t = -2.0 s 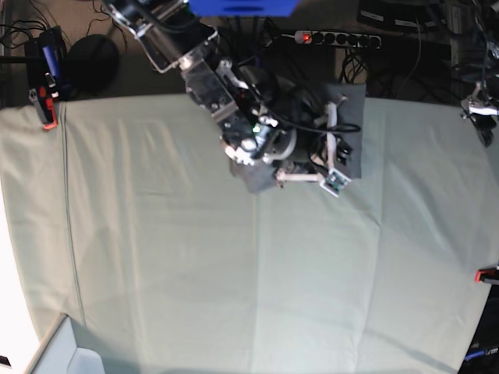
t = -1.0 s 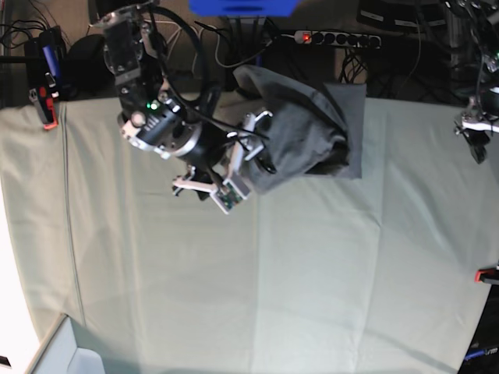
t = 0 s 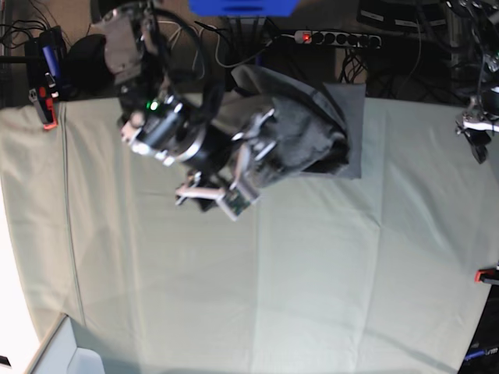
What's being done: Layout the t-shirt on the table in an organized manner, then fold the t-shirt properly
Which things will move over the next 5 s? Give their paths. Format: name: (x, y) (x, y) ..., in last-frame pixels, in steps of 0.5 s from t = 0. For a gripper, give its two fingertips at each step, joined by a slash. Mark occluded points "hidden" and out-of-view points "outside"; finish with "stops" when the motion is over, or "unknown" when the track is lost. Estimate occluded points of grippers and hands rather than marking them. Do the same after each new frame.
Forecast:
grey t-shirt: (298, 127) (298, 127) (300, 127) (304, 129) (304, 128) (304, 128) (304, 128) (306, 132) (308, 134) stops
robot's left gripper: outside/(482, 156) outside/(482, 157) outside/(482, 157) outside/(482, 157) (470, 139)/(443, 151) (412, 156)/(388, 171) (374, 153)/(359, 163) (372, 176)/(371, 176) (385, 199)/(377, 204) (395, 137)/(364, 155) (368, 117)/(353, 129)
robot's right gripper: (287, 167)/(259, 193) (277, 153)/(251, 175) (305, 160)/(302, 162) (376, 116)/(368, 130) (343, 140)/(319, 172) (271, 166)/(242, 191) (265, 151)/(237, 176) stops

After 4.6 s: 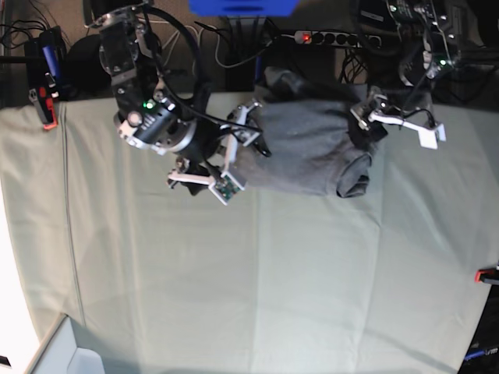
grey t-shirt: (310, 137) (311, 135) (312, 134) (313, 132) (313, 132) (312, 132) (303, 135) (268, 154) (233, 172) (230, 195) (230, 198)
robot's left gripper: (390, 125)/(360, 144) (364, 120)/(357, 126) (367, 111)/(364, 113) (377, 100)/(353, 115) (412, 119)/(393, 140) (369, 130)/(347, 147) (335, 149)/(330, 150) (257, 222)/(253, 218) (211, 215)/(209, 209) (232, 279)/(221, 259) (267, 271)/(255, 251)
robot's right gripper: (265, 154)/(237, 178) (265, 151)/(237, 176) (265, 153)/(237, 177) (266, 152)/(238, 177) (267, 153)/(239, 178) (266, 153)/(238, 178) (262, 164)/(233, 189) (162, 213)/(129, 223) (123, 210)/(91, 213) stops

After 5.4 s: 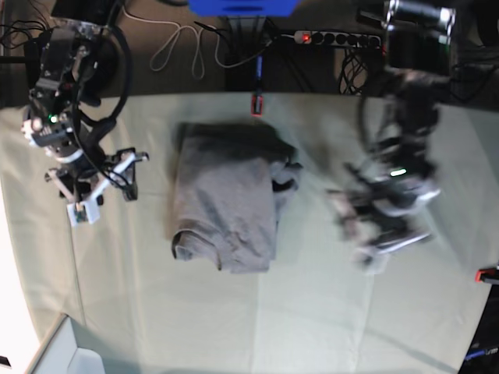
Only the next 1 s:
robot's left gripper: (356, 250)/(336, 238) (453, 93)/(452, 94) (356, 28)/(356, 28)
robot's right gripper: (136, 198)/(105, 203) (122, 130)/(121, 130) (166, 41)/(166, 41)

